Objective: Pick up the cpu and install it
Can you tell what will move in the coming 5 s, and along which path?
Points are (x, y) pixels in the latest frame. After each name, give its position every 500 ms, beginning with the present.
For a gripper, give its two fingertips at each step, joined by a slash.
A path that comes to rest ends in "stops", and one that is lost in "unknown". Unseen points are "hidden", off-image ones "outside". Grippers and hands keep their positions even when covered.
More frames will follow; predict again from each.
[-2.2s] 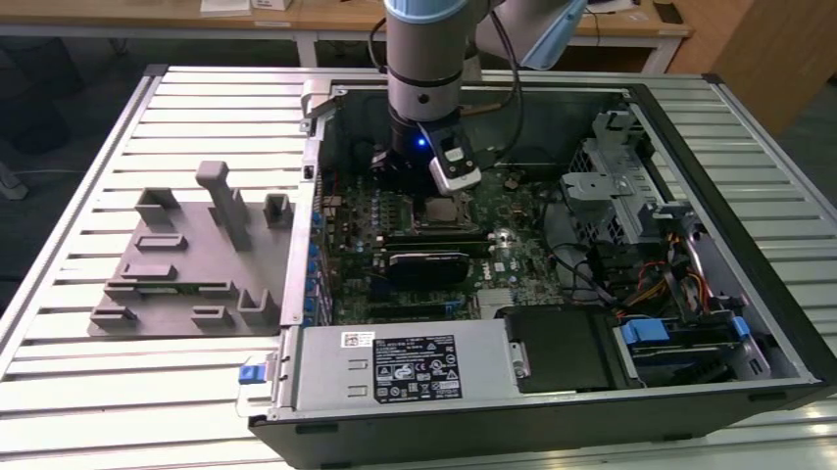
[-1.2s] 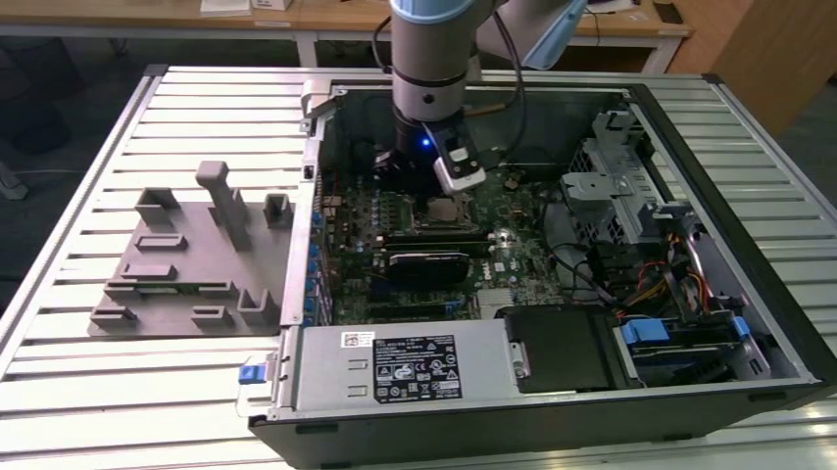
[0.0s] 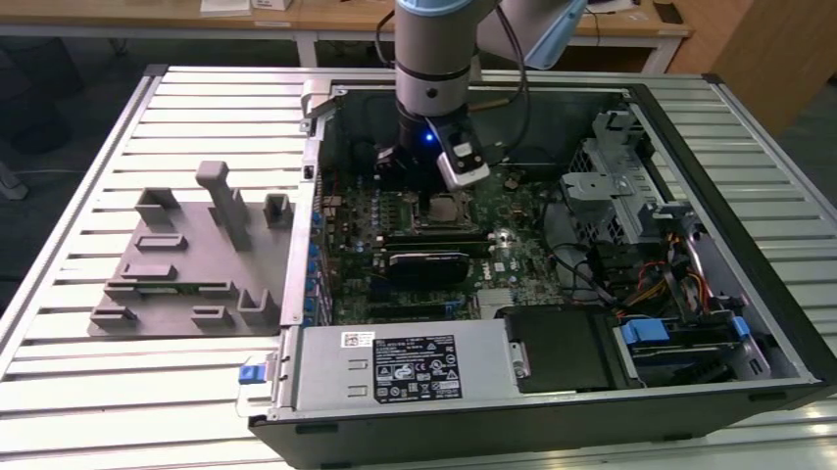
gripper: (424, 212)/(424, 212) (424, 207)/(424, 207) (425, 206)/(424, 206) (432, 205)/(432, 205) (440, 205)/(440, 205) (441, 202)/(440, 202) (441, 202)/(440, 202) (441, 202)/(440, 202) (441, 202)/(440, 202) (437, 202)/(437, 202) (432, 202)/(431, 202)

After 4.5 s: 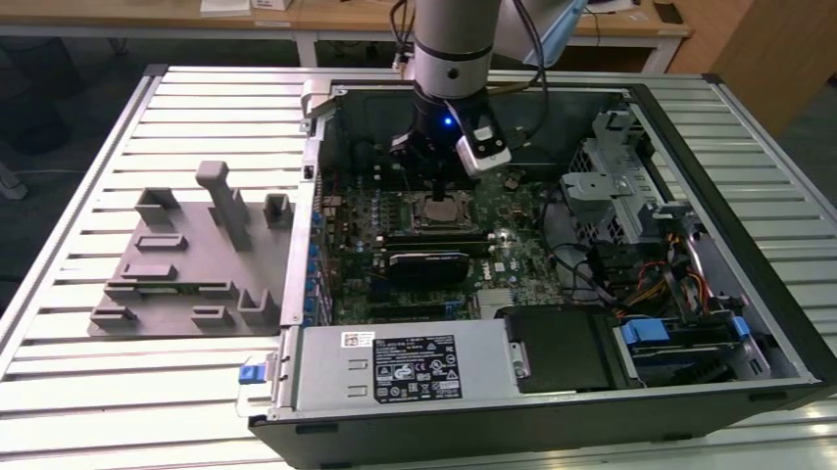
gripper: (437, 202)/(437, 202) (432, 202)/(431, 202) (423, 202)/(422, 202) (413, 202)/(413, 202) (405, 202)/(405, 202) (398, 201)/(397, 201) (397, 198)/(397, 198) (395, 193)/(395, 193) (392, 187)/(392, 187) (391, 182)/(390, 182) (390, 176)/(390, 176)

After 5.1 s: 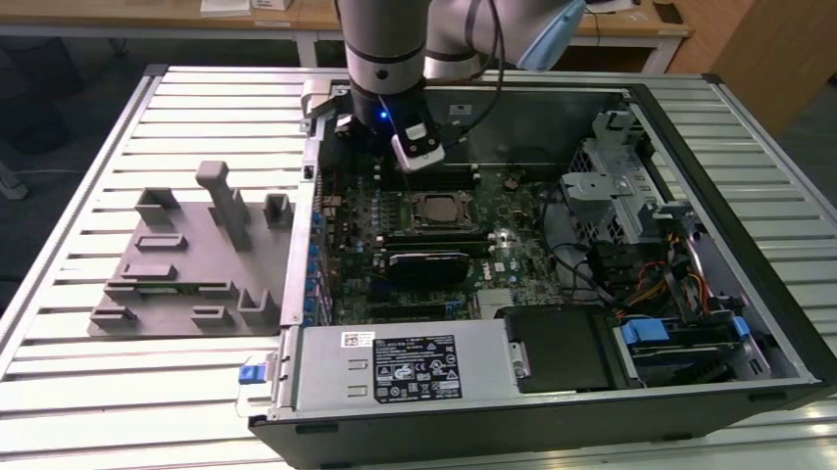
metal CPU socket lever: (404, 180) (405, 179) (409, 178) (415, 176) (423, 179) (431, 182) stops
gripper: (390, 175)/(390, 175) (390, 173)/(390, 173) (393, 173)/(392, 173) (401, 173)/(401, 173) (413, 173)/(412, 173) (423, 173)/(423, 173) (424, 173)/(424, 173) (425, 175)/(425, 174) (429, 177)/(429, 177) (432, 179)/(432, 179) (435, 182)/(434, 182)

